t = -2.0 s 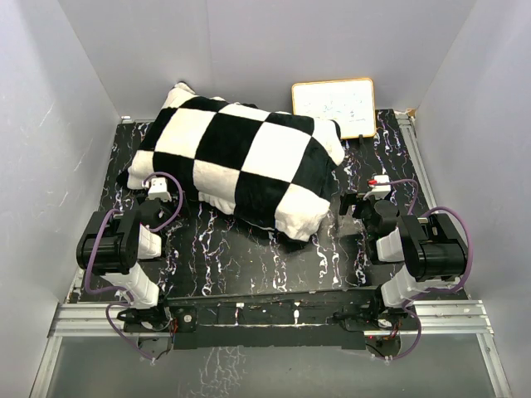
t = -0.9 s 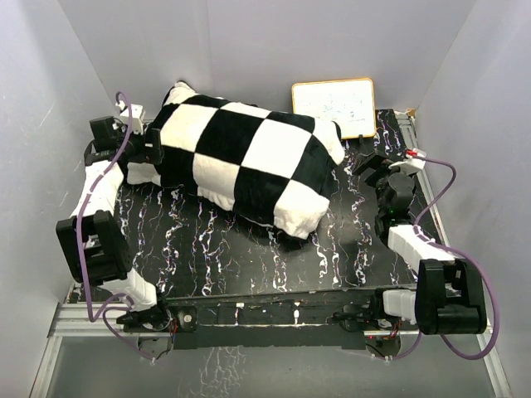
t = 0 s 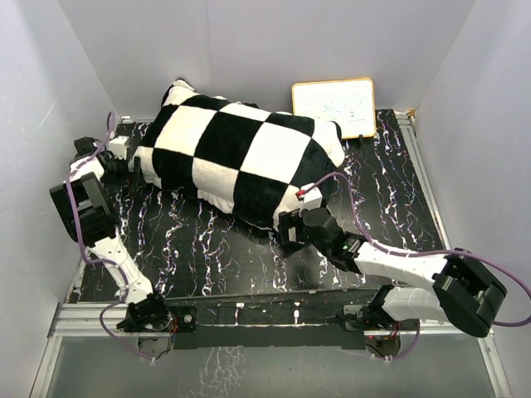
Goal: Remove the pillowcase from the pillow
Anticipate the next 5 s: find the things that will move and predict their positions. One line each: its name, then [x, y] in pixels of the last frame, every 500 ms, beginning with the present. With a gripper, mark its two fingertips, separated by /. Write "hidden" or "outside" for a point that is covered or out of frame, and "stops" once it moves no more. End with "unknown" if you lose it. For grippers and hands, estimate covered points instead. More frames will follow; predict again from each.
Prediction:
black and white checkered pillowcase: [238, 158] [241, 155] [239, 152] [225, 161] [230, 159] [245, 143] [250, 139] [255, 139] [248, 137] [241, 148] [236, 153]
robot's left gripper: [125, 180]/[147, 183] [146, 179]/[154, 181] [149, 175]/[150, 175] [114, 105]/[115, 105] [130, 84]/[142, 87] [167, 126]/[190, 144] [178, 154]/[198, 166] [193, 154]/[194, 154] [198, 156]/[199, 156] [186, 162]/[187, 162] [166, 141]/[185, 155]
robot's right gripper: [278, 225]/[305, 216] [286, 221]/[296, 218] [299, 208]/[302, 207] [308, 163]/[311, 162] [319, 126]/[321, 127] [328, 121]/[331, 121] [320, 117]/[333, 121] [335, 116]/[360, 124] [314, 173]/[334, 180] [301, 141]/[319, 145] [302, 135]/[321, 139]

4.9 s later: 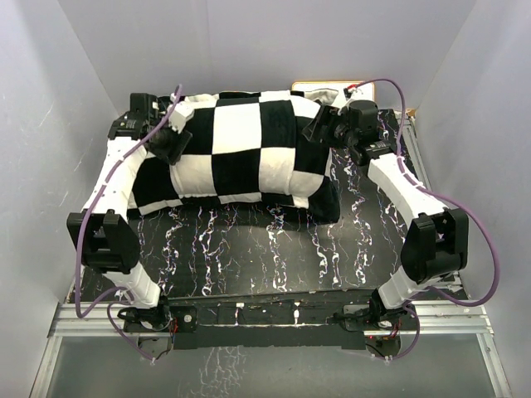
black and white checkered pillowcase: [237, 153] [231, 158] [222, 158] [222, 158] [222, 158] [222, 158] [220, 158] stops
robot's left gripper: [166, 148]/[181, 159] [236, 125]/[254, 147] [263, 154]/[281, 173] [266, 156]/[279, 171] [261, 155]/[278, 176] [262, 156]/[271, 169] [247, 157]/[248, 158] [227, 154]/[228, 155] [231, 160]/[232, 161] stops
robot's right gripper: [302, 131]/[322, 136] [288, 162]/[301, 166] [286, 184]/[297, 188] [285, 186]/[295, 191] [284, 188]/[292, 191] [284, 188]/[289, 190] [284, 188]/[285, 189] [294, 181]/[296, 182] [274, 167]/[293, 169] [277, 155]/[301, 155] [251, 158]/[272, 155]

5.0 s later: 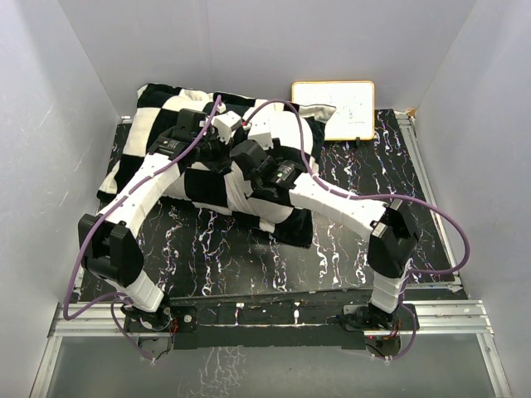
black and white checkered pillowcase: [217, 158] [217, 158] [217, 158] [217, 159] [217, 161] [217, 162] [216, 163] [215, 164] [216, 166] [223, 156] [232, 141]
robot's left gripper: [230, 164]/[231, 165] [230, 165]/[231, 166] [230, 164]/[231, 165] [232, 168]/[234, 169] [230, 166]/[234, 170] [228, 105]/[245, 127] [276, 126]/[282, 152] [299, 131]/[300, 158] [312, 138]/[312, 155] [312, 132]/[313, 133] [293, 70]/[293, 71]
robot's right gripper: [254, 164]/[273, 161] [271, 166]/[287, 165] [275, 166]/[288, 166] [308, 166]/[315, 168] [300, 165]/[302, 165] [290, 139]/[292, 139] [290, 155]/[292, 155] [296, 162]/[297, 162] [306, 164]/[309, 165] [315, 168]/[329, 171] [294, 183]/[306, 187]

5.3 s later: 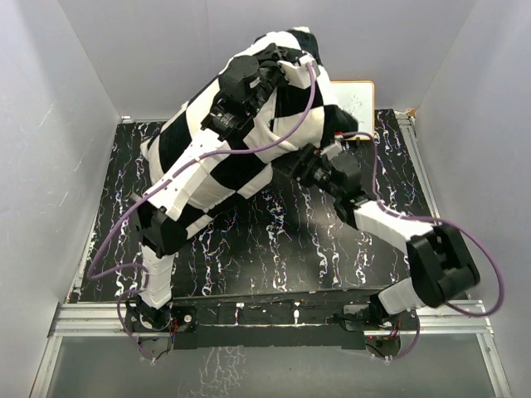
black and white checkered pillowcase: [237, 131] [213, 131] [194, 131] [197, 132] [201, 133] [201, 134] [203, 135] [204, 137] [202, 134] [200, 133] [198, 133]
white inner pillow: hidden hidden [201, 134] [205, 135] [207, 136] [208, 137] [209, 139] [211, 141] [209, 139] [206, 138] [205, 138]
robot's left gripper: [277, 44]/[277, 46] [220, 8]/[221, 9] [216, 73]/[217, 74] [227, 83]/[229, 85] [249, 85]/[251, 86] [248, 90]/[250, 91] [247, 86]/[249, 87] [221, 53]/[232, 63] [240, 106]/[257, 151] [230, 92]/[250, 125] [224, 86]/[248, 122]
robot's right gripper: [272, 163]/[284, 170] [249, 73]/[261, 77] [282, 92]/[300, 91] [270, 110]/[291, 106] [248, 110]/[272, 92] [238, 111]/[255, 93] [250, 104]/[252, 102] [255, 122]/[257, 121] [247, 111]/[249, 110] [246, 112]/[248, 111] [241, 116]/[243, 115]

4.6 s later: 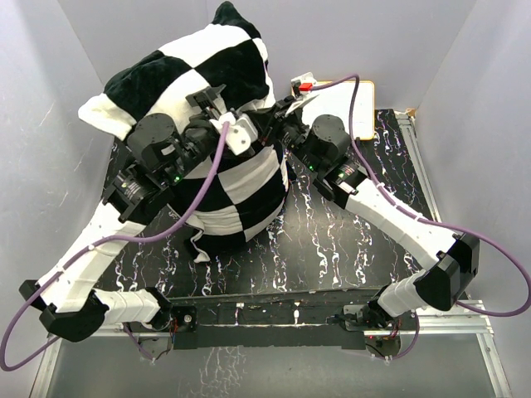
black and white checkered pillowcase: [199, 133] [197, 133] [196, 133] [196, 133] [196, 132] [189, 131] [186, 131] [190, 132] [191, 133] [191, 136] [192, 139]
robot's left gripper: [228, 87]/[251, 122] [227, 89]/[248, 124] [221, 71]/[244, 101] [223, 58]/[239, 78] [218, 42]/[237, 64] [207, 35]/[230, 59] [229, 78]/[231, 79] [244, 87]/[245, 89] [250, 95]/[251, 97] [248, 95]/[249, 96] [240, 84]/[241, 86]
robot's right gripper: [243, 114]/[245, 114] [240, 117]/[242, 116] [239, 121]/[241, 120] [242, 124]/[243, 123] [243, 126]/[245, 125] [245, 140]/[246, 139] [247, 183]/[249, 183] [235, 116]/[253, 104] [224, 117]/[247, 97] [225, 114]/[227, 112] [229, 133]/[231, 131]

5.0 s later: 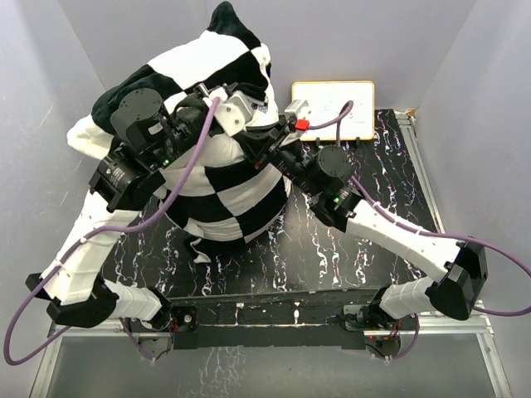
black and white checkered pillowcase: [192, 139] [199, 139] [211, 151] [226, 165] [226, 165] [223, 164] [220, 162] [217, 161] [212, 158] stops
white inner pillow: [204, 146] [212, 150] [222, 158] [233, 173] [231, 174] [228, 174] [224, 174] [220, 171] [217, 167] [219, 166] [222, 166]
robot's left gripper: [240, 84]/[241, 85] [241, 70]/[248, 78] [258, 96]/[259, 98] [273, 149]/[274, 150] [271, 149]/[272, 150] [269, 148]/[270, 149] [267, 150]/[267, 151] [260, 142]/[261, 143] [246, 119]/[247, 120] [246, 107]/[247, 108] [243, 96]/[244, 97]
robot's right gripper: [229, 133]/[231, 132] [246, 155]/[248, 153] [261, 166]/[263, 165] [279, 192]/[281, 190] [274, 183]/[297, 159] [256, 188]/[271, 152] [256, 183]/[266, 147] [248, 171]/[250, 163] [239, 165]/[241, 161] [240, 174]/[242, 171] [242, 182]/[245, 179]

